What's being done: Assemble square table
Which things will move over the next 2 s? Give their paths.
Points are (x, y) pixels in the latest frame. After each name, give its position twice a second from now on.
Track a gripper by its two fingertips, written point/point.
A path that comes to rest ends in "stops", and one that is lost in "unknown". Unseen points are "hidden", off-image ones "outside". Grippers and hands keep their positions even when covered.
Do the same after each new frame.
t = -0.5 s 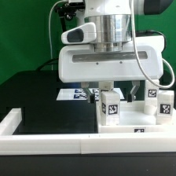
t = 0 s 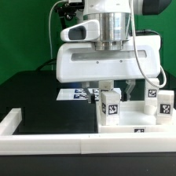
white tagged table leg: (111, 109) (106, 109) (101, 109) (99, 109) (98, 109)
white square tabletop with attached legs: (136, 117) (134, 118) (131, 118) (128, 119) (128, 119)
gripper: (93, 103)/(123, 101) (101, 102)/(115, 102) (94, 102)/(107, 103) (91, 102)/(104, 103) (85, 101)/(111, 105)

